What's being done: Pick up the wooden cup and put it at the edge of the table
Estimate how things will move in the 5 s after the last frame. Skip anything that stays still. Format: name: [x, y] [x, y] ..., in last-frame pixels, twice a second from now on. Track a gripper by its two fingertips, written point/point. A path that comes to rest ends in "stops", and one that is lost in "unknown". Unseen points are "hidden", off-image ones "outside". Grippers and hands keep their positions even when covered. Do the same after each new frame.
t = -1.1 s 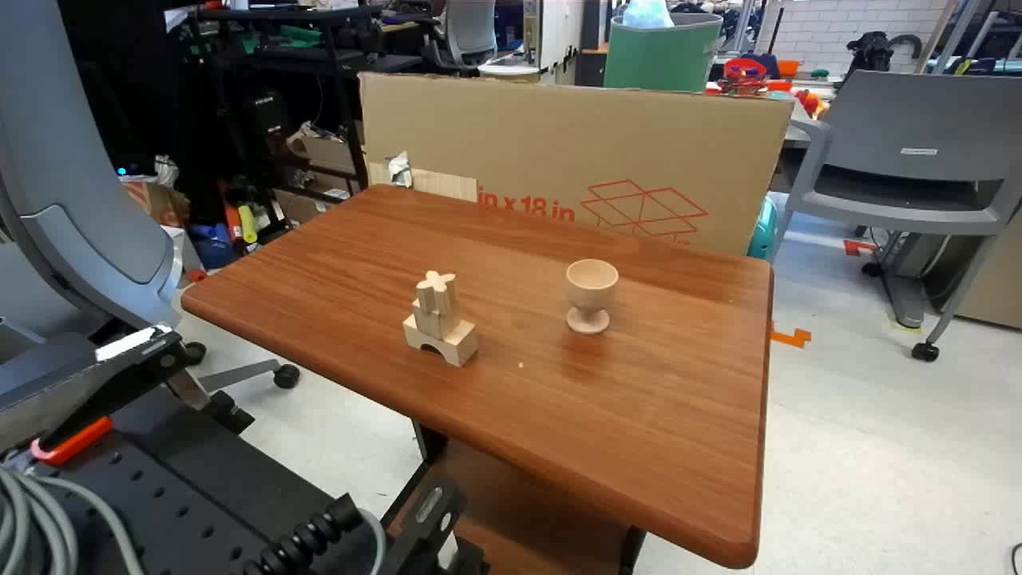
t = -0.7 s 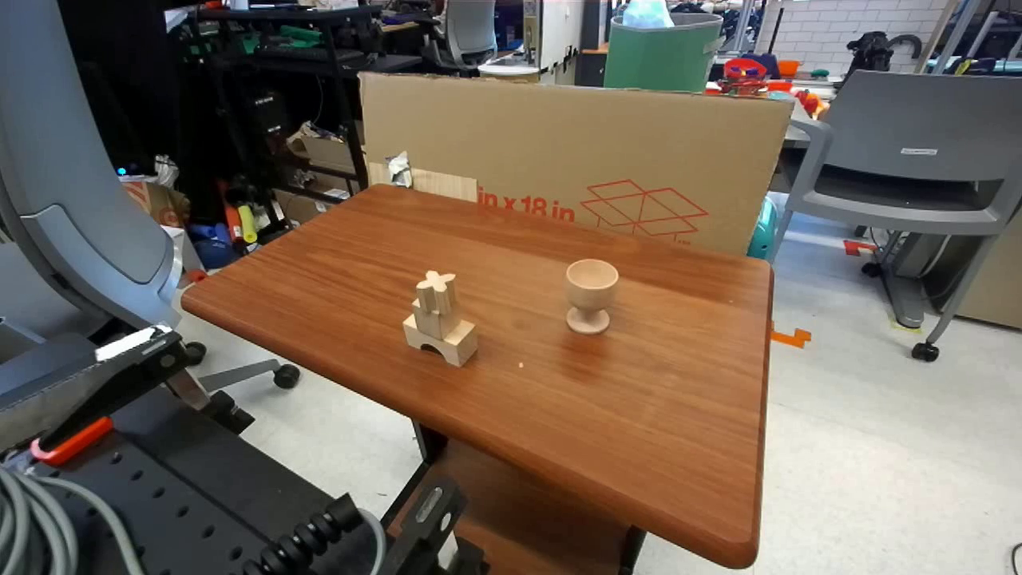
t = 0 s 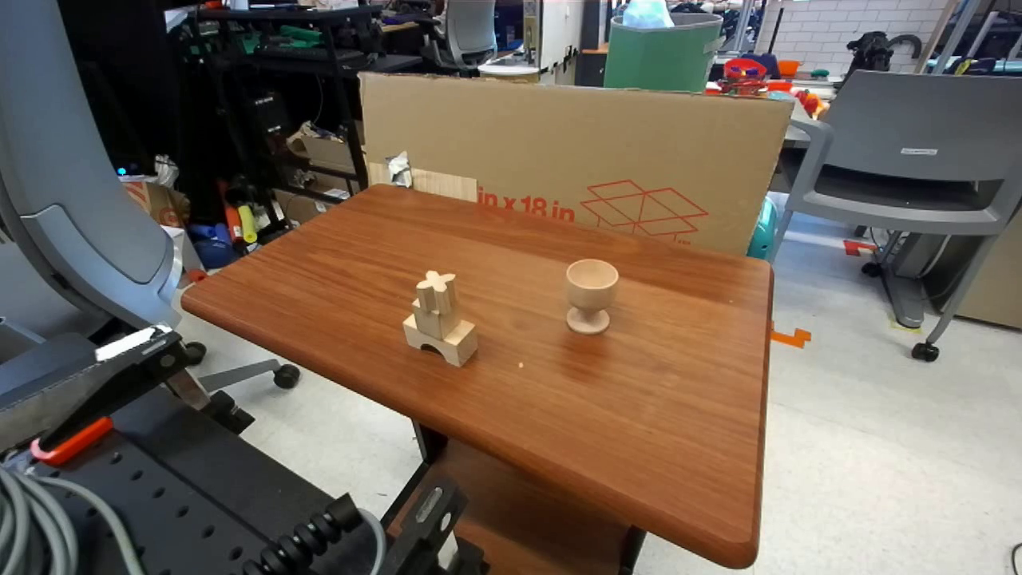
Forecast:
wooden cup: [591, 294] [591, 294] [591, 294] [591, 294] [591, 294] [591, 294] [591, 294] [591, 294] [589, 282] [581, 238] [573, 194]
gripper: outside outside outside outside [594, 81]/[472, 76] [621, 203]/[522, 184] [622, 234]/[533, 216] [623, 272]/[536, 250] [628, 295]/[545, 272] [616, 295]/[570, 282] [611, 211]/[565, 199]

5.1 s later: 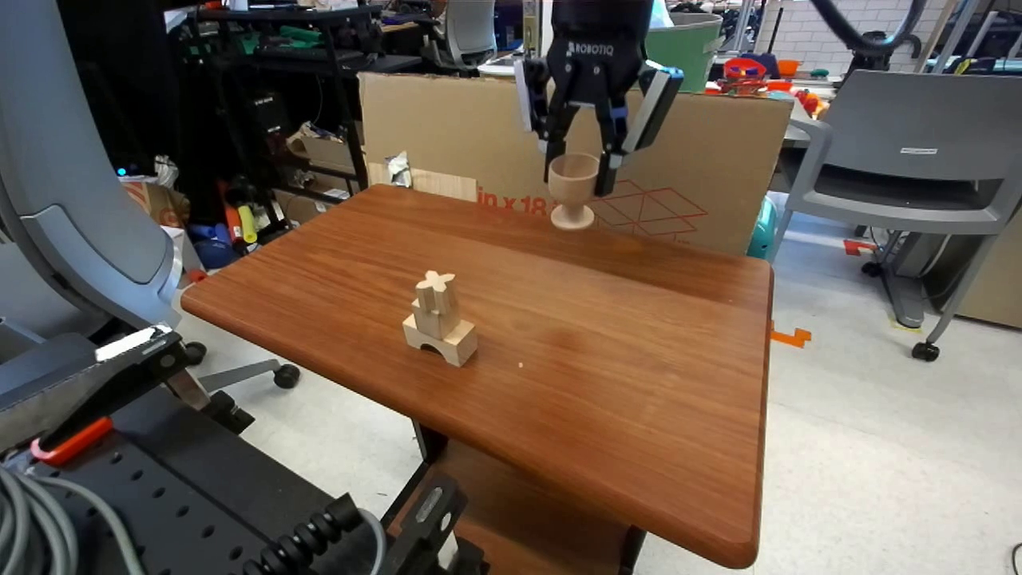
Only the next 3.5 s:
wooden cup: [572, 188] [449, 182] [386, 208] [378, 236] [369, 264] [363, 282] stops
gripper: [603, 198]/[557, 186] [477, 186]/[435, 176] [416, 210]/[374, 204] [391, 254]/[350, 249] [389, 276]/[351, 271] [392, 273]/[349, 268] [414, 230]/[349, 223] [437, 113]/[355, 96]

